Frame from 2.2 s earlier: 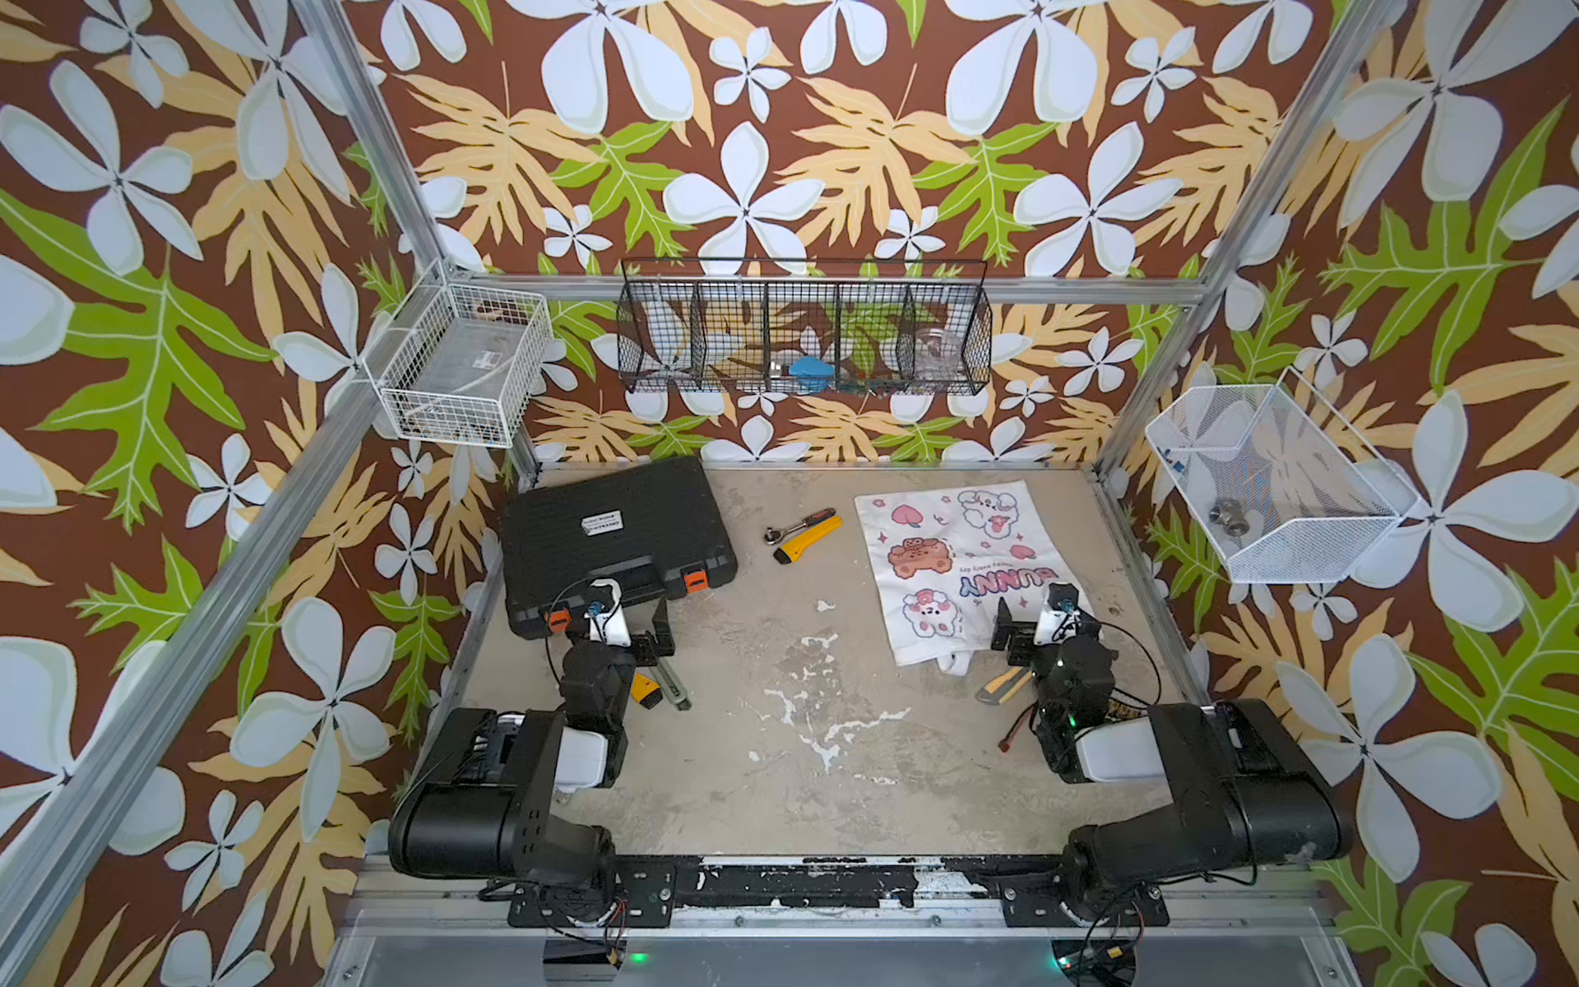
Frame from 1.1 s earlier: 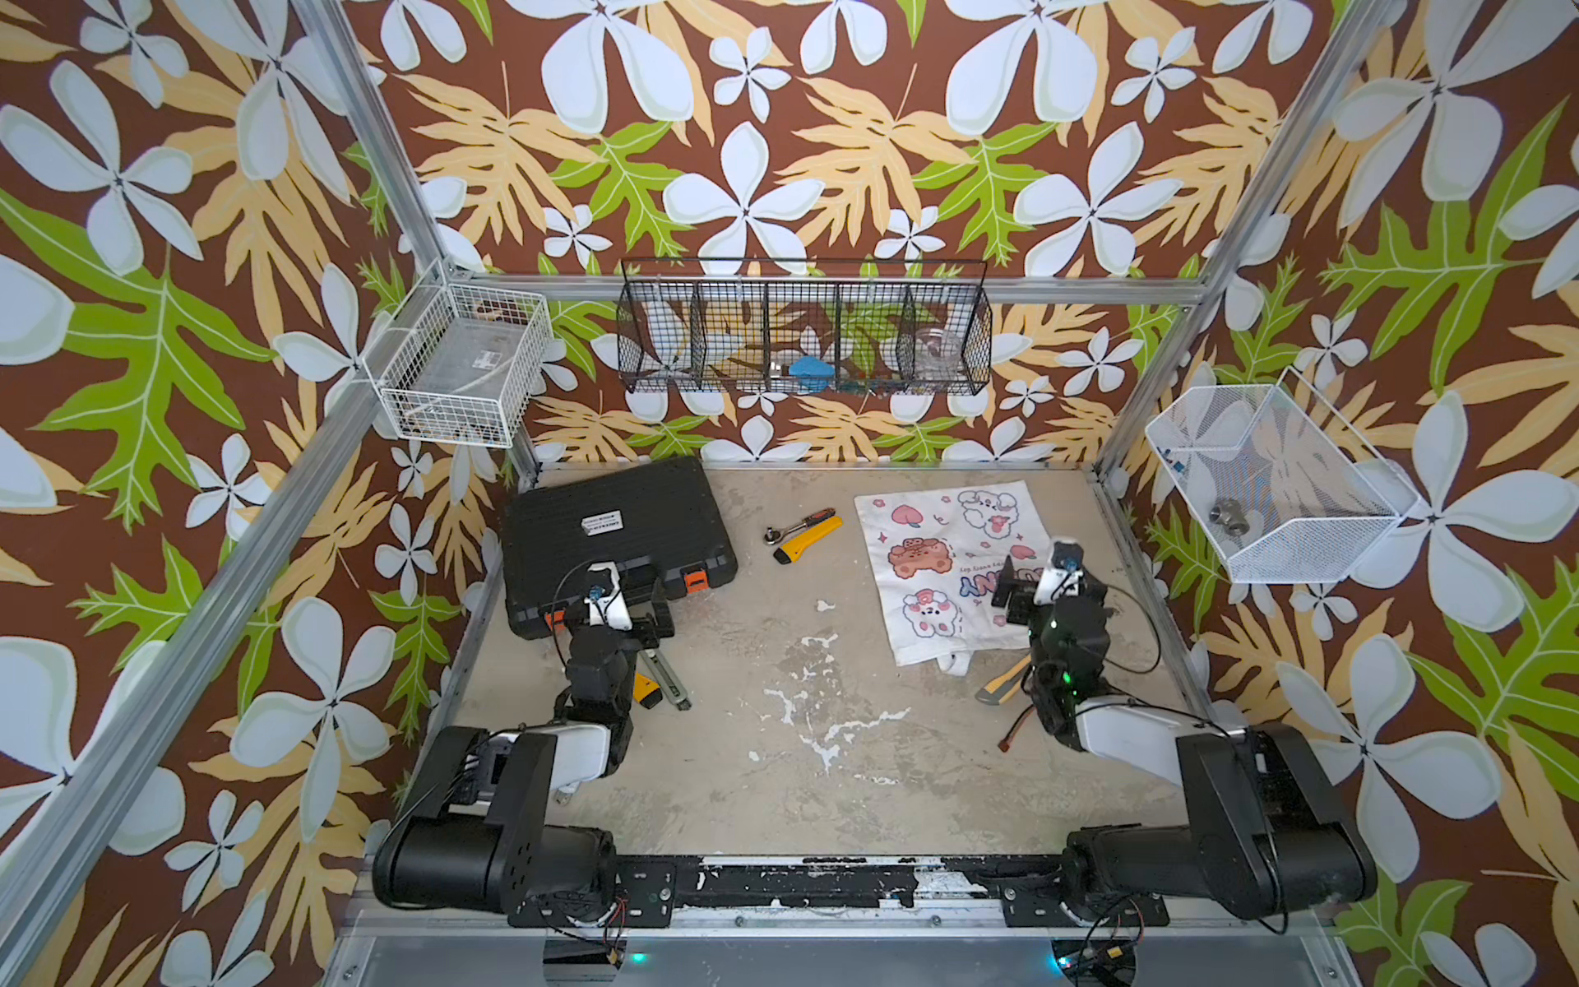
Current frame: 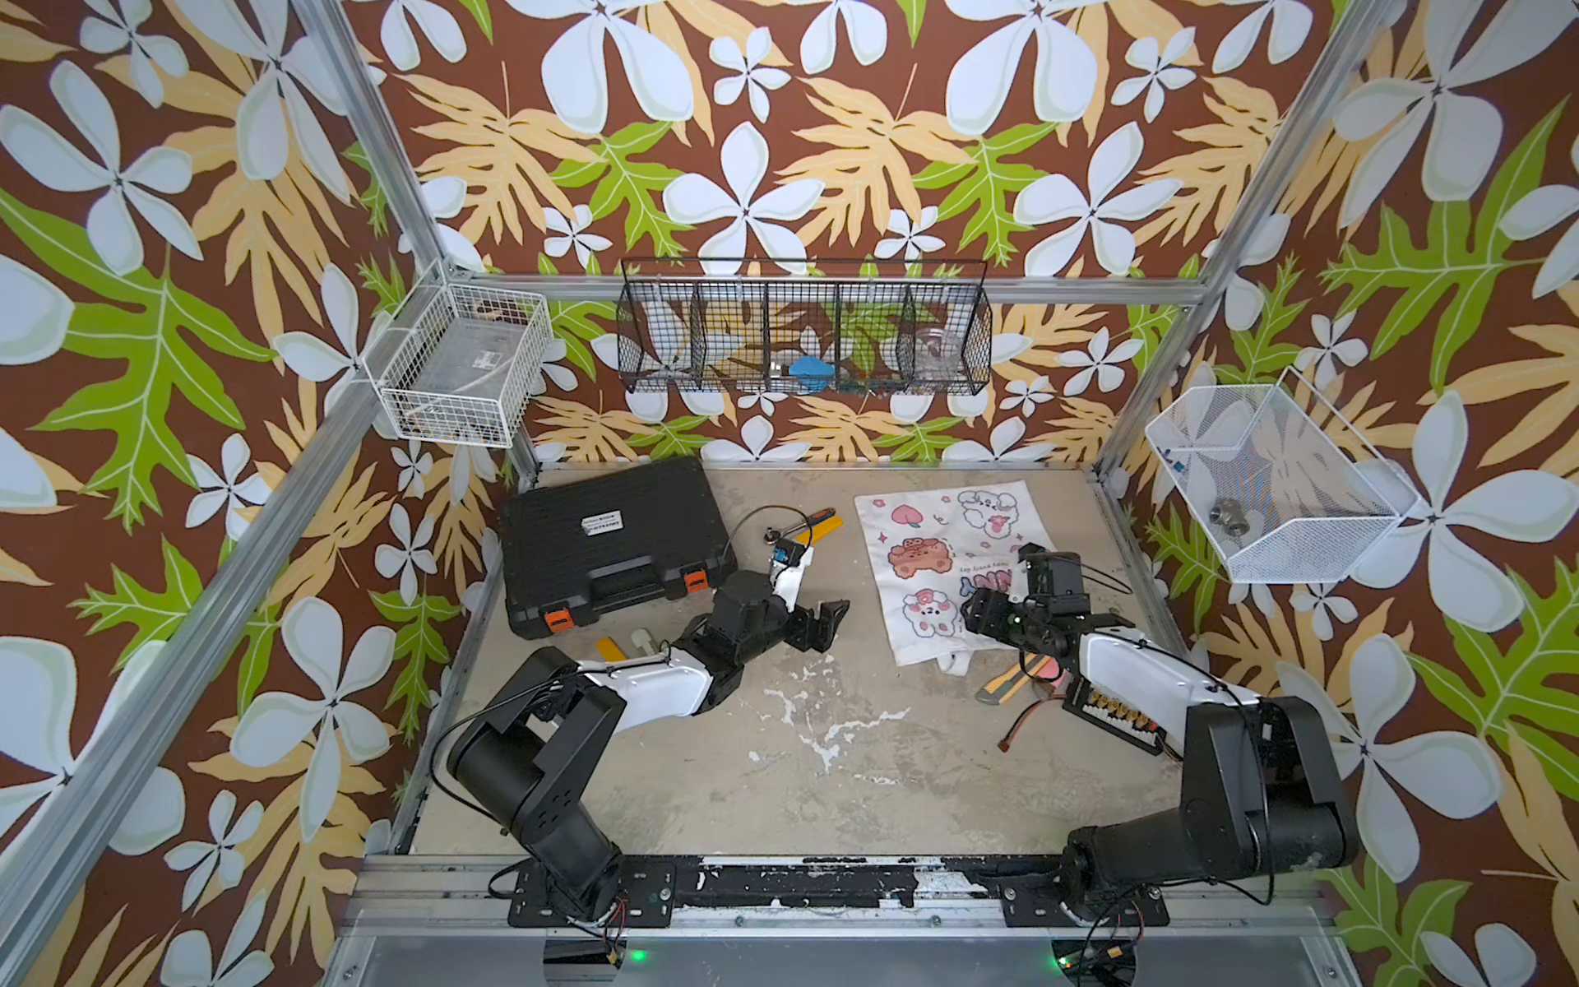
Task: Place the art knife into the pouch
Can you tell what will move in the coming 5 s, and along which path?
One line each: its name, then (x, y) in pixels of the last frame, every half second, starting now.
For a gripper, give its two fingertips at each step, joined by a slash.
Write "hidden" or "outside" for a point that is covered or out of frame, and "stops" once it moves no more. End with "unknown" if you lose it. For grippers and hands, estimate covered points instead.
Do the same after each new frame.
white cartoon-print cloth pouch: (965, 570) (965, 570) (965, 570) (963, 566) (960, 561) (956, 559) (952, 563) (950, 565) (947, 568) (945, 568) (906, 563)
robot's left gripper: (800, 582)/(845, 603) (816, 587)/(863, 612) (818, 596)/(865, 622) (820, 597)/(865, 623) (820, 595)/(866, 621) (865, 600)/(908, 643) (913, 603)/(947, 649) (924, 595)/(955, 636) (942, 595)/(959, 620) (947, 596)/(949, 599) (927, 500)/(930, 503)
robot's right gripper: (964, 607)/(1001, 621) (977, 625)/(1018, 639) (979, 634)/(1013, 653) (983, 637)/(1000, 650) (995, 608)/(996, 609) (997, 584)/(998, 584) (986, 587)/(986, 587) (985, 589)/(986, 589) (982, 595)/(983, 596) (980, 598)/(981, 599) (1010, 543)/(1046, 555)

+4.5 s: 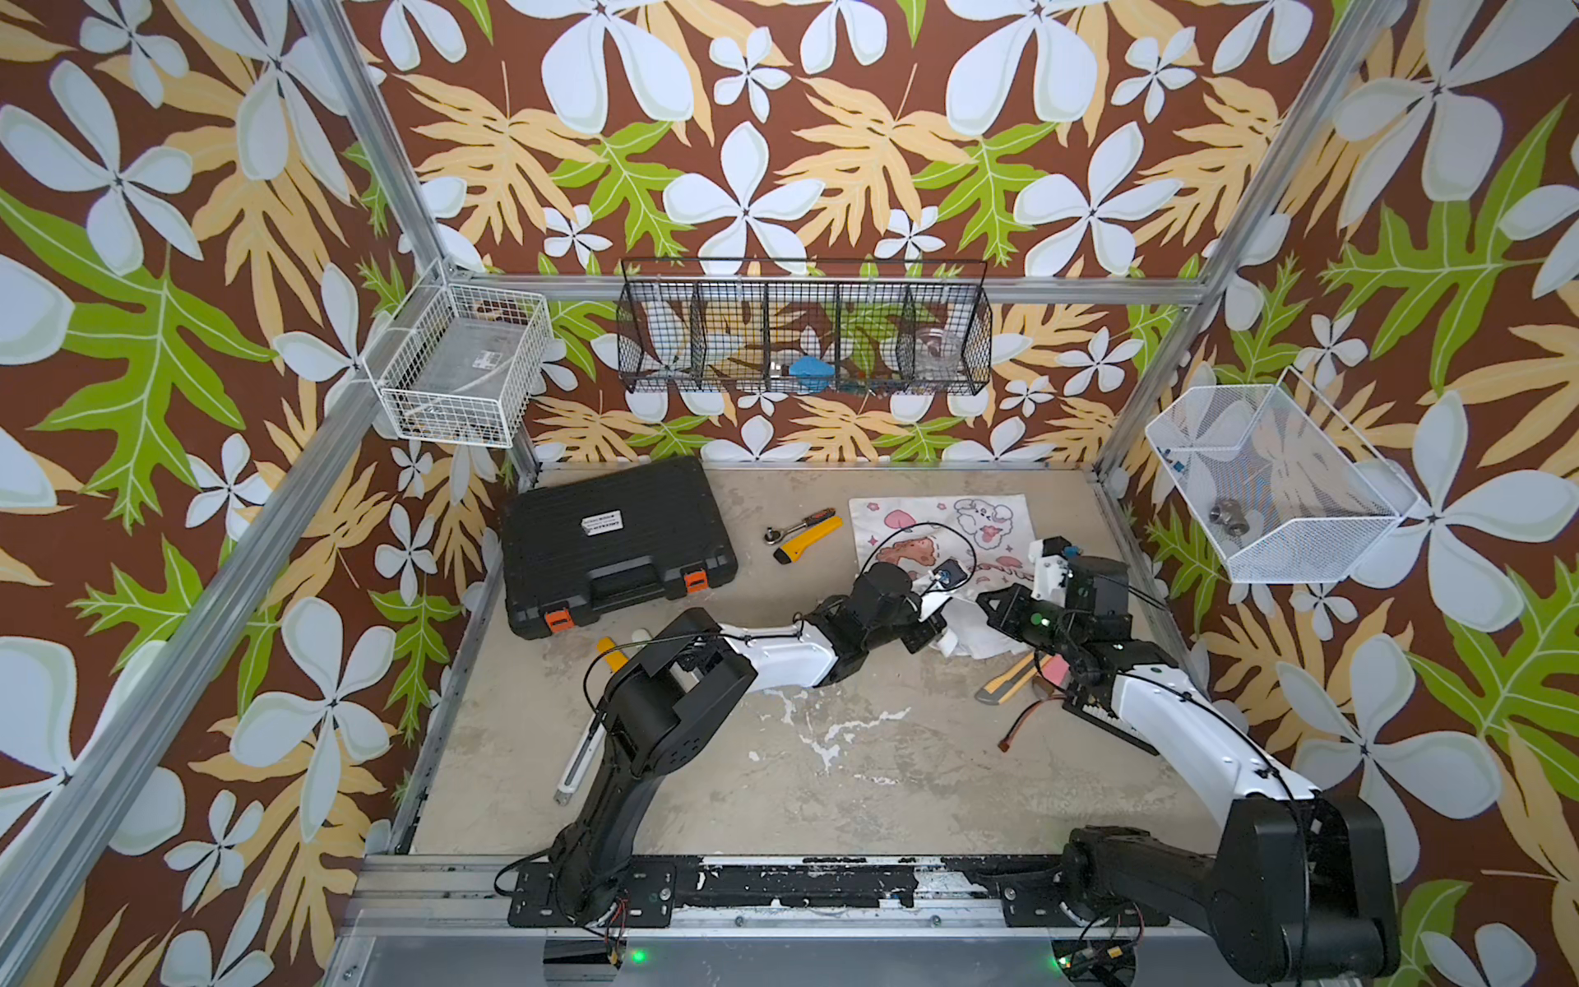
white cartoon-print cloth pouch: (945, 568) (906, 563) (875, 553) (854, 535) (843, 533) (845, 542) (852, 542) (873, 539) (898, 553) (911, 580) (919, 595)
slim yellow art knife with grey tip: (1007, 679) (990, 691) (979, 698) (979, 698) hidden hidden hidden hidden (979, 698) stops
robot's left gripper: (947, 596)/(949, 599) (927, 500)/(929, 503) (895, 448)/(898, 449) (853, 411)/(856, 412) (856, 433)/(860, 434) (859, 441)/(862, 442) (858, 442)/(861, 443) (855, 441)/(859, 442) (843, 491)/(846, 493) (861, 496)/(878, 511) (875, 541)/(883, 552)
robot's right gripper: (980, 598)/(981, 599) (1010, 543)/(1046, 555) (983, 570)/(1009, 576) (920, 628)/(939, 618) (887, 642)/(913, 639) (850, 613)/(882, 616) (838, 585)/(871, 593) (921, 550)/(923, 550) (971, 487)/(972, 487) (948, 508)/(949, 508) (945, 512)/(946, 511)

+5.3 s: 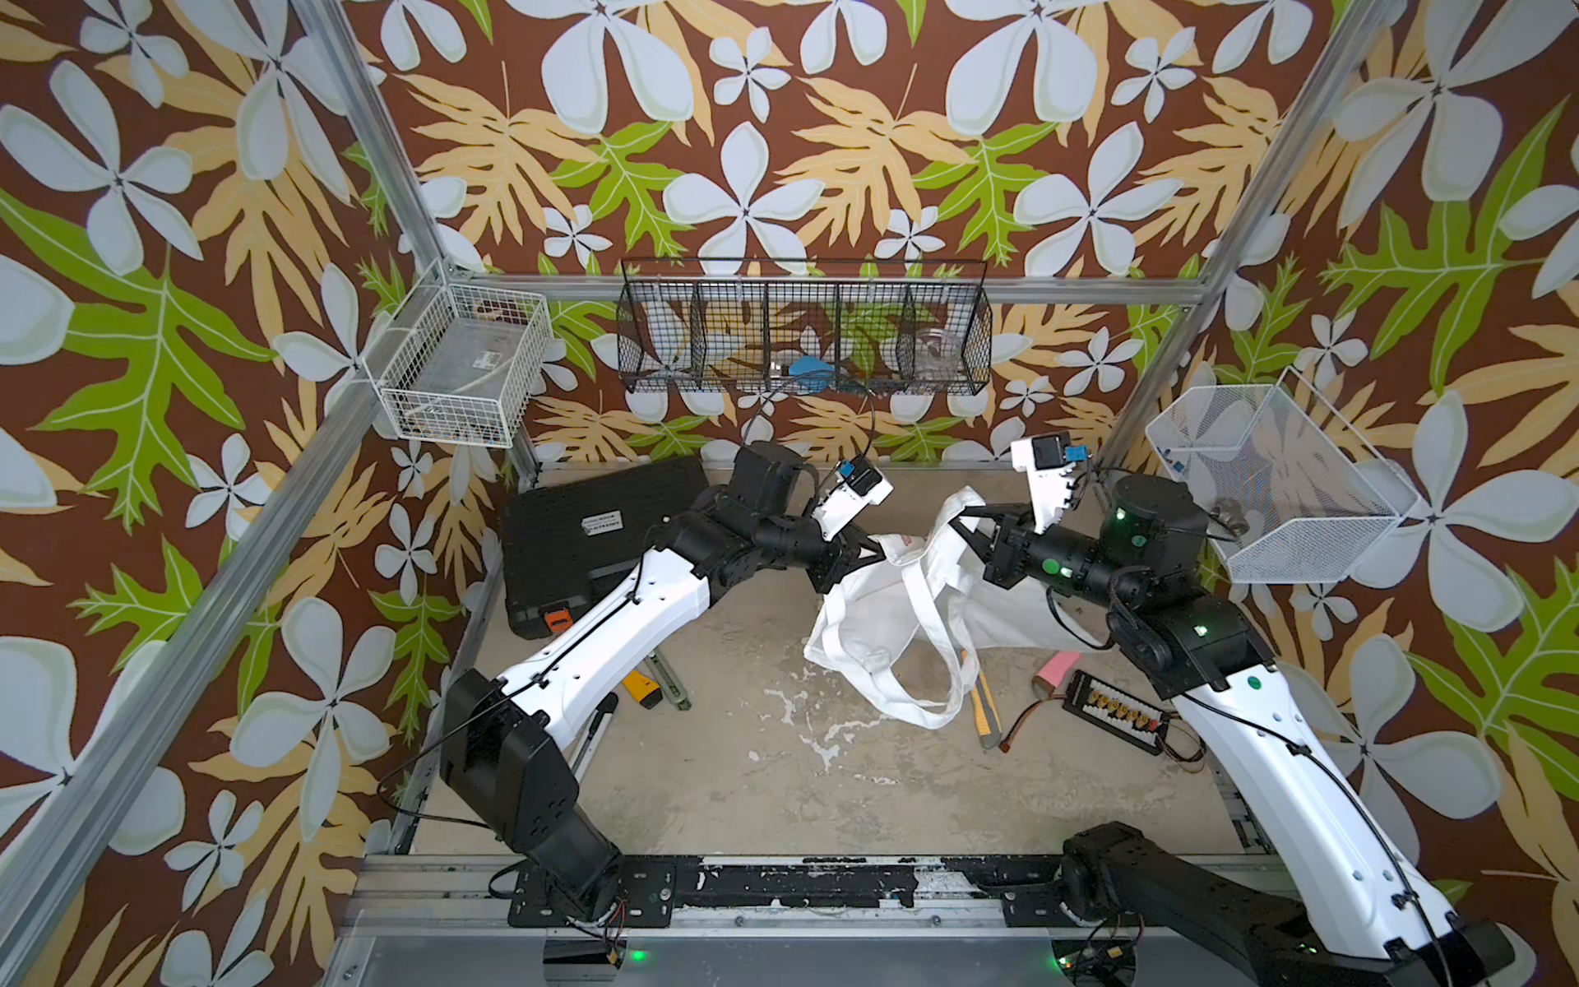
white cartoon-print cloth pouch: (925, 602) (861, 605) (846, 614) (841, 607) (834, 609) (830, 616) (829, 605) (828, 606) (827, 611) (826, 617) (820, 625)
slim yellow art knife with grey tip: (979, 698) (979, 698) (979, 698) (979, 698) (979, 698) (979, 698) (977, 698) (973, 682) (977, 640) (959, 620) (934, 636)
robot's left gripper: (887, 553)/(888, 555) (892, 556)/(892, 557) (859, 562)/(859, 562) (848, 544)/(849, 545) (833, 541)/(834, 542) (825, 552)/(826, 552) (828, 533)/(829, 533) (824, 535)/(824, 535) (824, 538)/(825, 538) (831, 554)/(831, 554) (836, 555)/(837, 555)
robot's right gripper: (946, 514)/(947, 513) (944, 482)/(944, 482) (929, 524)/(930, 524) (964, 527)/(1001, 531) (955, 609)/(994, 615) (956, 654)/(998, 656) (956, 676)/(996, 677) (962, 682)/(971, 683) (967, 626)/(982, 627) (951, 585)/(965, 585) (937, 635)/(949, 634)

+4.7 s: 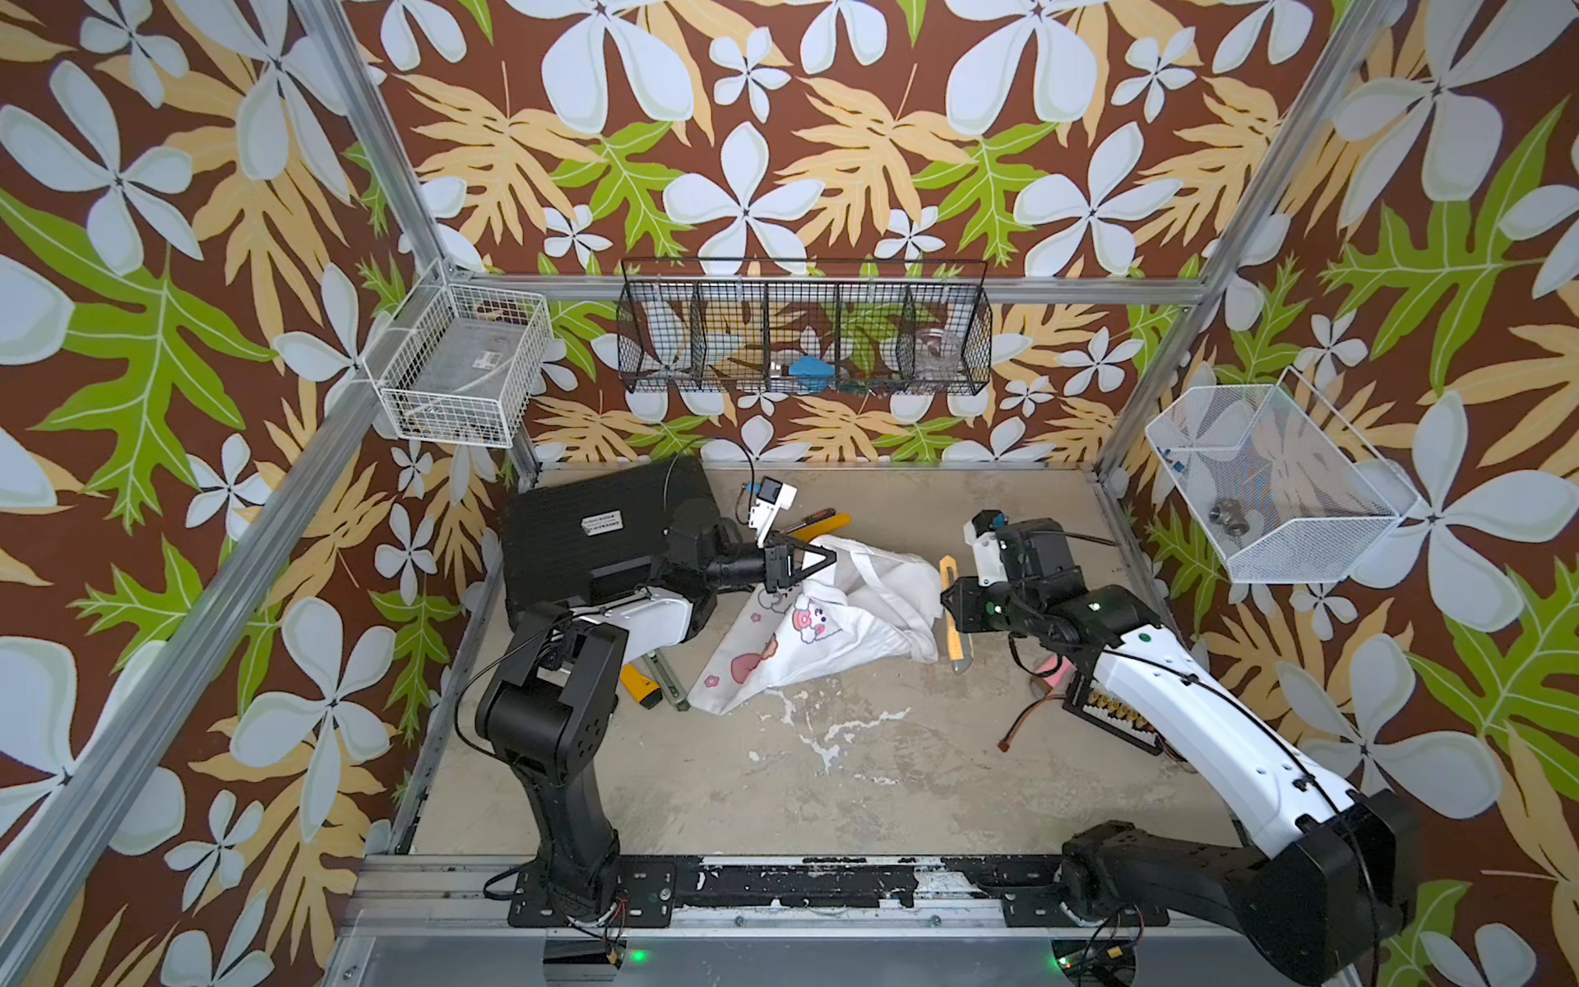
white cartoon-print cloth pouch: (826, 619) (816, 628) (806, 637) (814, 635) (821, 628) (826, 619) (836, 616) (837, 599) (799, 594) stops
slim yellow art knife with grey tip: (952, 614) (924, 647) (896, 679) (883, 664) (883, 626) (886, 585) (872, 573) (871, 568) hidden hidden hidden
robot's left gripper: (834, 555)/(835, 556) (840, 561)/(840, 561) (855, 588)/(856, 589) (859, 601)/(859, 601) (861, 594)/(861, 594) (864, 596)/(864, 597) (864, 583)/(864, 583) (845, 520)/(846, 521) (800, 505)/(801, 505) stops
robot's right gripper: (943, 597)/(957, 596) (916, 650)/(928, 647) (884, 672)/(894, 669) (849, 639)/(859, 637) (868, 599)/(878, 600) (880, 549)/(888, 553) (848, 565)/(876, 571) (938, 543)/(979, 545) (946, 546)/(987, 546) (932, 564)/(968, 554) (921, 596)/(950, 575)

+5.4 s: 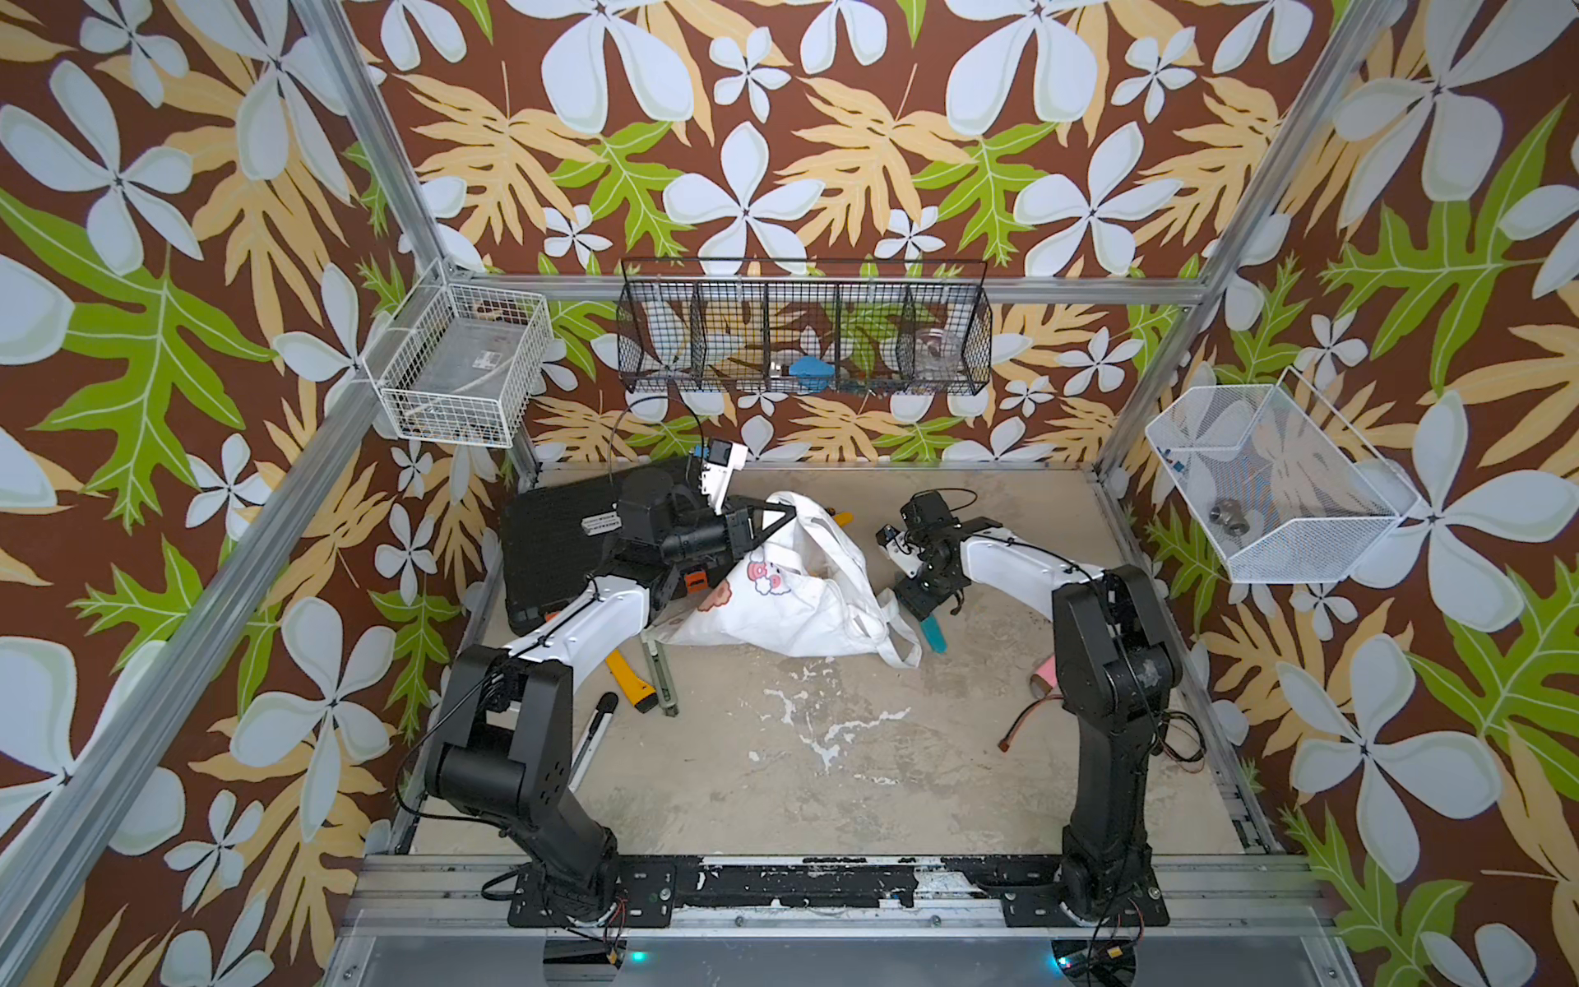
teal art knife: (923, 614) (920, 614) (922, 613) (920, 612) (913, 612) (915, 614) (919, 607) (927, 594) (947, 590) (910, 629) (883, 609)
robot's left gripper: (793, 510)/(793, 510) (794, 512)/(794, 512) (794, 511)/(795, 511) (797, 513)/(797, 513) (801, 514)/(802, 515) (805, 517)/(806, 517) (805, 518)/(806, 518) (806, 519)/(806, 519) (811, 516)/(812, 516) (822, 523)/(823, 523) (831, 532)/(831, 533)
robot's right gripper: (908, 608)/(934, 585) (899, 609)/(919, 592) (908, 603)/(921, 594) (904, 601)/(917, 593) (920, 570)/(924, 568) (903, 601)/(928, 590) (901, 608)/(913, 603) (908, 584)/(921, 578) (933, 577)/(948, 570) (893, 619)/(907, 610) (857, 611)/(869, 602)

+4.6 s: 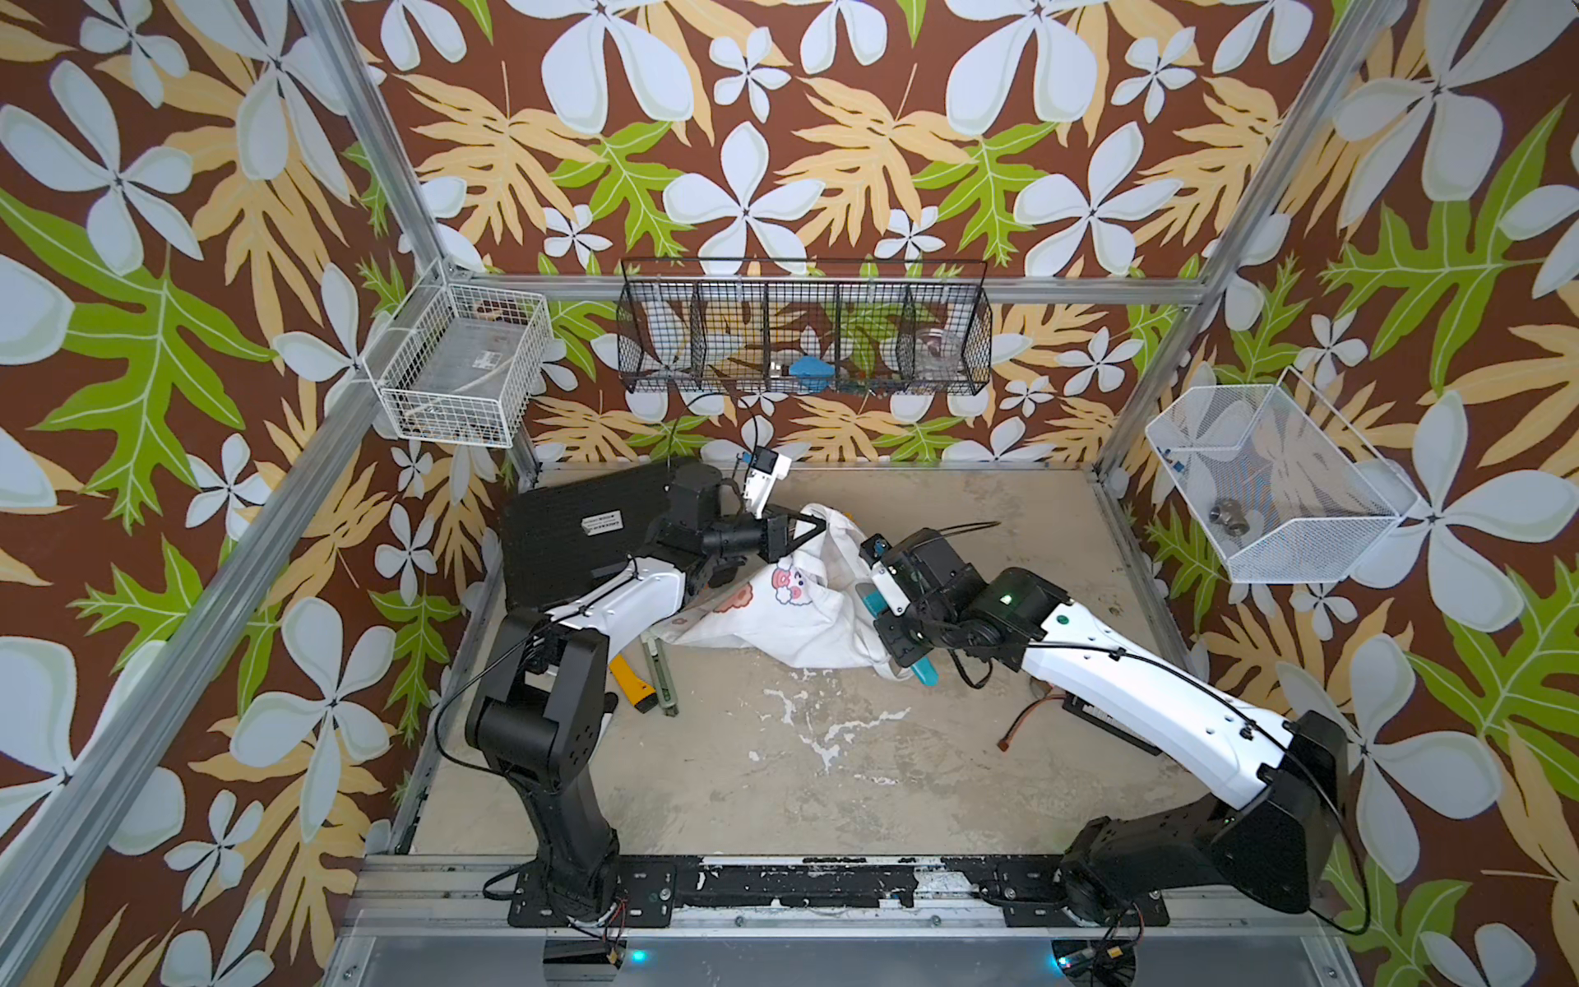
white cartoon-print cloth pouch: (797, 602) (802, 605) (804, 606) (805, 602) (808, 595) (811, 594) (818, 603) (825, 621) (830, 644) (834, 656) (837, 640)
teal art knife: (901, 634) (879, 603) (861, 581) (852, 563) (848, 544) (846, 540) hidden hidden hidden hidden hidden
robot's left gripper: (824, 524)/(825, 524) (830, 533)/(831, 533) (834, 537)/(835, 537) (836, 534)/(836, 534) (836, 530)/(837, 531) (835, 532)/(836, 532) (827, 526)/(827, 526) (820, 570)/(820, 570) (832, 647)/(832, 647) (845, 668)/(845, 668) (859, 638)/(860, 638)
robot's right gripper: (885, 627)/(898, 617) (851, 598)/(864, 589) (836, 572)/(848, 564) (838, 556)/(850, 549) (834, 527)/(847, 519) (825, 525)/(854, 507) (868, 522)/(910, 503) (877, 486)/(915, 480) (869, 511)/(901, 508) (871, 515)/(903, 511) (944, 547)/(987, 551)

